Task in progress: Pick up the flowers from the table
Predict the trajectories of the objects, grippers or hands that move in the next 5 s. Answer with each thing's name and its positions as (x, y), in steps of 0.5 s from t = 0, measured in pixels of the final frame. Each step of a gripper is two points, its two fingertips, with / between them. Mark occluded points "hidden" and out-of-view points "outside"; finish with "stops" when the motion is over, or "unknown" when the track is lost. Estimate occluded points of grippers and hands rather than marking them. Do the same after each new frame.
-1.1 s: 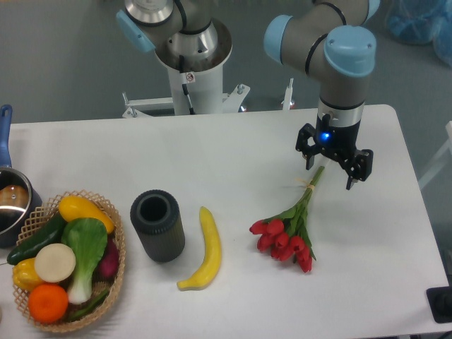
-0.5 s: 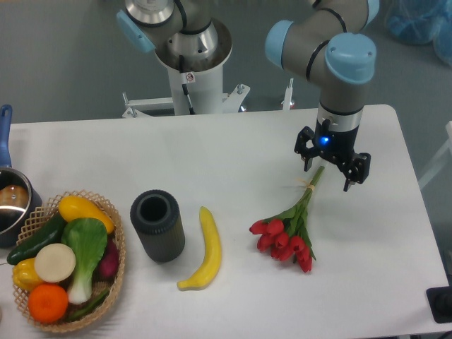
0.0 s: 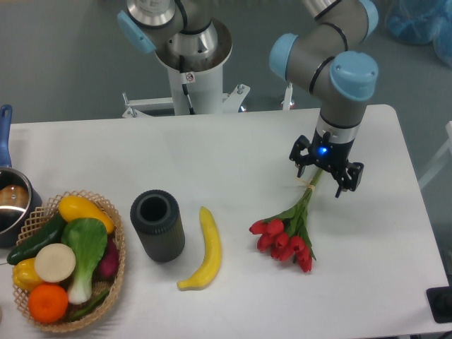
bouquet of red tulips: (290, 227) (290, 227) (290, 227) (290, 227) (290, 227) (290, 227) (288, 227) (288, 227) (288, 223) (282, 213) (266, 197)
gripper: (336, 193)/(301, 175) (332, 206)/(299, 187) (324, 214)/(292, 195) (318, 219)/(287, 200) (316, 221)/(285, 202) (307, 222)/(284, 207) (303, 221)/(286, 210) (301, 221)/(285, 211) (301, 217)/(288, 209) (298, 209)/(282, 200) (273, 200)/(254, 188)

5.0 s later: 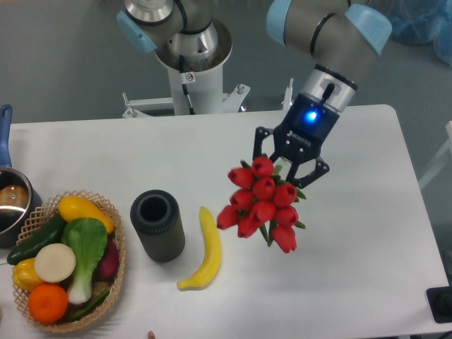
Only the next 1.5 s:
bouquet of red tulips: (266, 197) (248, 160) (249, 148) (254, 144)
gripper: (273, 200)/(254, 188) (246, 183)/(226, 166) (250, 176)/(231, 159) (255, 174)/(235, 158)

